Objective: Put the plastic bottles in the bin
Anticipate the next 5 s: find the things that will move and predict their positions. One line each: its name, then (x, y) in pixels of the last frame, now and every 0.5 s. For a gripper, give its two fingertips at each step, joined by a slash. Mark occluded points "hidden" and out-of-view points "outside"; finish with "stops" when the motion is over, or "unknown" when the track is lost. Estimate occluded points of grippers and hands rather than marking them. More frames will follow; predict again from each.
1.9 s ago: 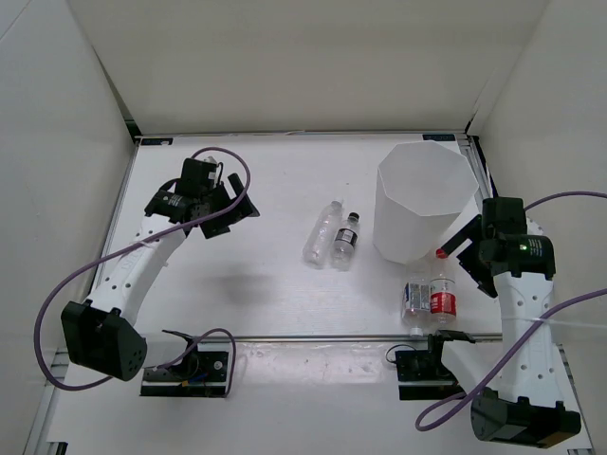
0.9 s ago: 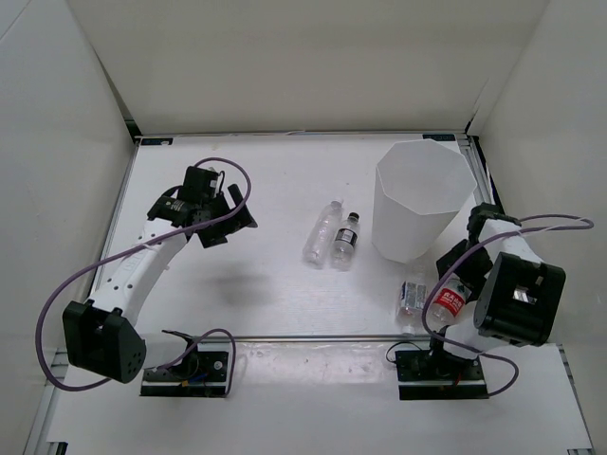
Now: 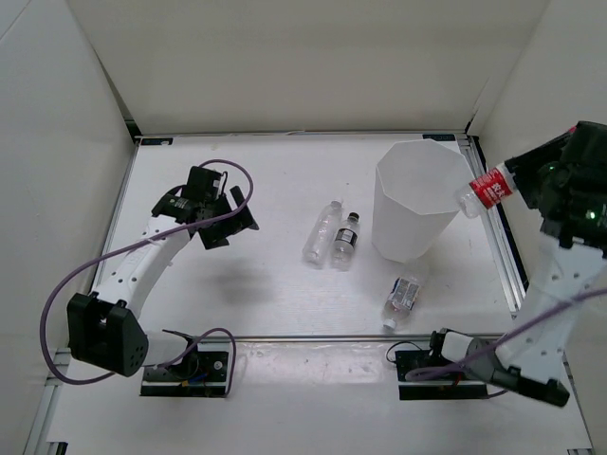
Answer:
red-label plastic bottle: (504, 179) (434, 200) hidden (404, 208) stops
blue-and-white-label plastic bottle: (403, 297) (403, 297) (403, 297) (403, 297) (409, 302) (421, 263) (456, 176) (431, 193) (412, 204) stops
clear unlabelled plastic bottle: (322, 233) (322, 233) (322, 233) (322, 233) (322, 233) (322, 233) (322, 233) (322, 233) (322, 233) (323, 232) (323, 141)
black-label plastic bottle: (345, 242) (345, 242) (345, 242) (345, 242) (345, 242) (345, 242) (345, 242) (345, 242) (345, 242) (349, 243) (361, 246)
robot's left gripper: (228, 241)/(257, 226) (231, 244)/(260, 230) (227, 244)/(257, 230) (226, 247)/(255, 233) (222, 247)/(252, 233) (223, 247)/(253, 233) (244, 242)/(271, 229) (282, 202)/(308, 194) (303, 224)/(326, 218) (318, 235)/(330, 229) (321, 168)/(332, 164)
robot's right gripper: (508, 162)/(518, 181) (439, 152)/(470, 173) (460, 214)/(483, 248) (406, 274)/(432, 300) (401, 289)/(428, 312) (414, 253)/(429, 270) (464, 149)/(484, 165) (436, 151)/(472, 173) (423, 166)/(459, 185) (429, 179)/(465, 199) (429, 180)/(465, 202)

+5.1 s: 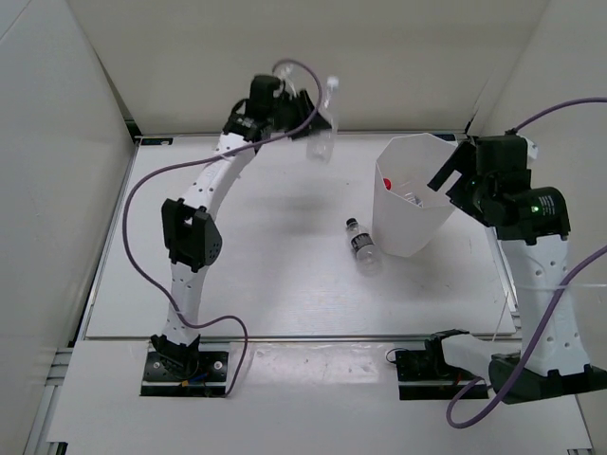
clear unlabelled plastic bottle: (323, 121) (374, 74) (435, 170) (410, 192) stops
black-label plastic bottle: (363, 246) (364, 246) (364, 246) (364, 246) (364, 246) (364, 246) (360, 256) (367, 262) (365, 262) (368, 263) (364, 236)
robot's left gripper: (320, 131)/(331, 126) (381, 86)/(391, 83) (396, 140)/(420, 141) (306, 171)/(319, 150) (334, 234)/(351, 213) (345, 236)/(361, 214) (357, 237)/(364, 228) (351, 245)/(363, 232) (345, 254)/(360, 238) (358, 263)/(375, 248) (365, 267)/(374, 260)
robot's right gripper: (435, 182)/(469, 206) (461, 188)/(494, 216) (475, 201)/(509, 231) (461, 214)/(493, 243) (456, 216)/(488, 245) (455, 217)/(488, 243) (455, 217)/(488, 243) (450, 220)/(483, 246) (447, 225)/(480, 251) (444, 227)/(476, 253) (445, 237)/(478, 264)

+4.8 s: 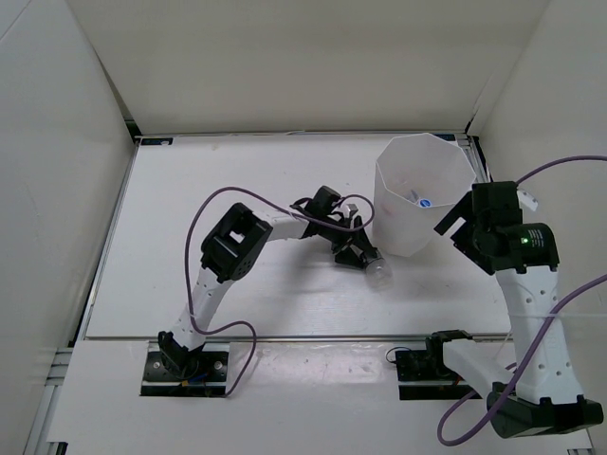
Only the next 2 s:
black-label plastic bottle: (372, 262) (355, 203) (375, 146) (440, 163) (440, 193)
robot's left gripper: (363, 266)/(376, 255) (337, 266)/(346, 258) (371, 118)/(381, 117) (388, 151)/(411, 151) (274, 138)/(303, 138)
robot's right gripper: (443, 232)/(476, 258) (446, 238)/(478, 265) (447, 237)/(479, 263) (451, 229)/(486, 254) (454, 222)/(489, 248)

